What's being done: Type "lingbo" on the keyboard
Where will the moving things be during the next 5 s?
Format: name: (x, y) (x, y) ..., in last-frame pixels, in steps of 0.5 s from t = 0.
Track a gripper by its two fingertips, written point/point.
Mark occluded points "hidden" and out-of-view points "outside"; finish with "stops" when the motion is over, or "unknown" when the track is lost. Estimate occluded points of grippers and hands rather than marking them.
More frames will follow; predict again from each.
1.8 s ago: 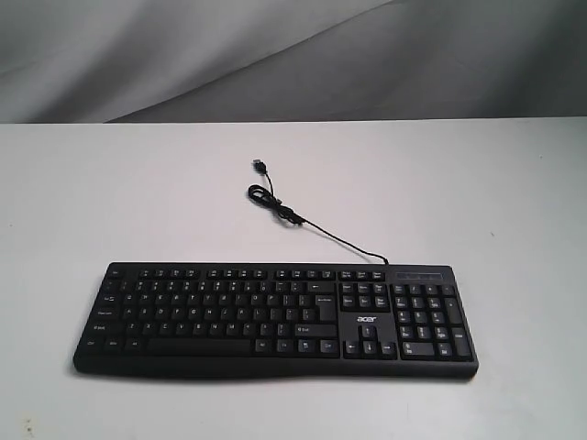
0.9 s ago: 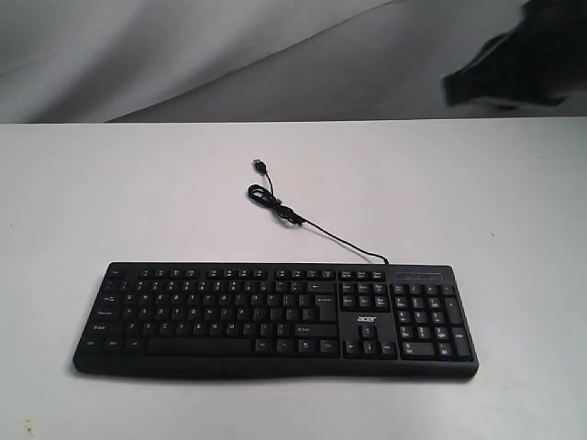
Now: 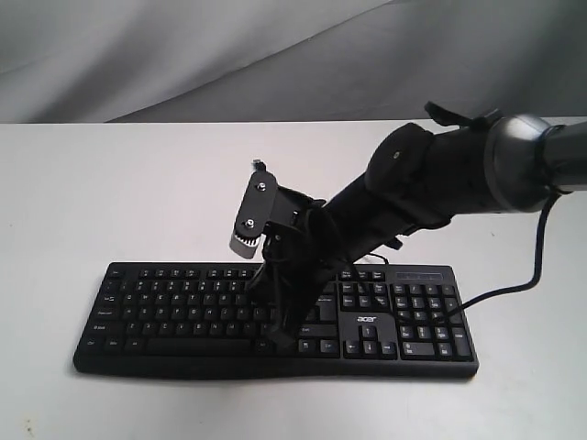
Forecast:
robot's right gripper: (253, 296)/(253, 296) (247, 302)/(247, 302) (248, 308)/(248, 308) (250, 315)/(250, 315) (244, 300)/(244, 300) (240, 294)/(240, 294) (237, 288)/(237, 288) (233, 293)/(233, 293) (235, 297)/(235, 297) (236, 298)/(236, 298) (211, 303)/(211, 303)

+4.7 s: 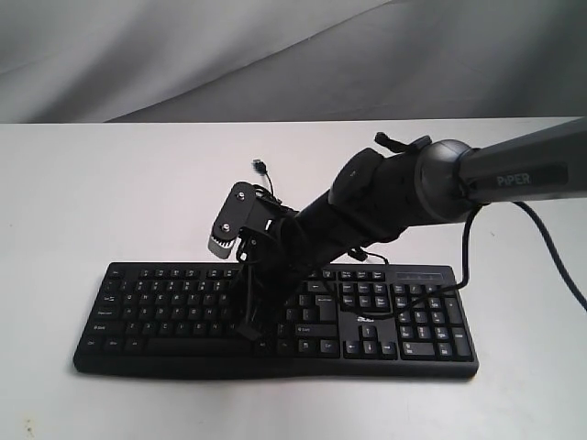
robot's right gripper: (234, 297)/(234, 297) (203, 311)/(203, 311) (202, 322)/(202, 322) (204, 328)/(204, 328) (205, 331)/(205, 331) (180, 296)/(180, 296) (185, 310)/(185, 310) (186, 306)/(186, 306) (180, 300)/(180, 300) (188, 316)/(188, 316) (192, 326)/(192, 326)

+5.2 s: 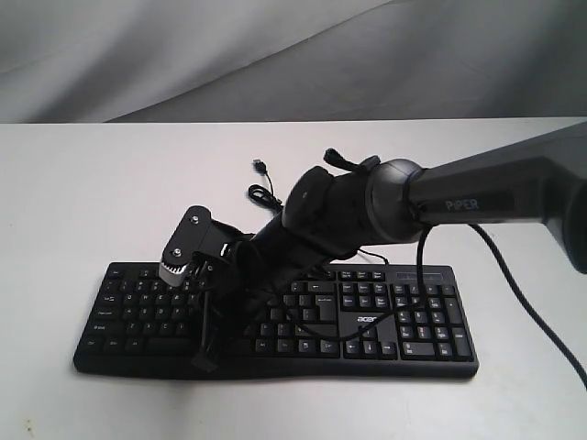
robot's right gripper: (192, 327)/(192, 327) (194, 299)/(194, 299) (245, 296)/(245, 296) (247, 293)/(247, 293) (247, 290)/(247, 290) (247, 290)/(247, 290) (249, 295)/(249, 295) (244, 278)/(244, 278) (232, 113)/(232, 113) outside outside

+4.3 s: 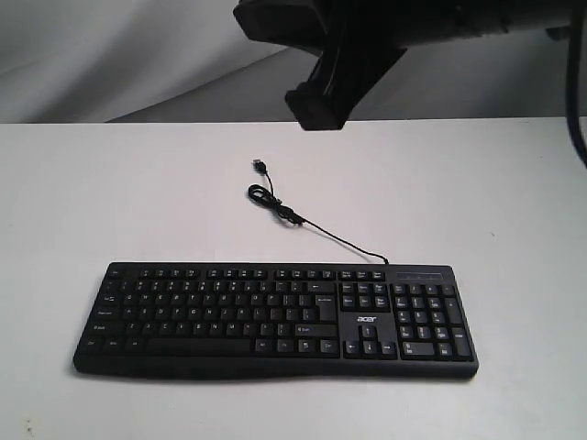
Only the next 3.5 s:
robot's right gripper: (247, 15)/(247, 15) outside (574, 44)/(574, 44) outside outside outside outside outside

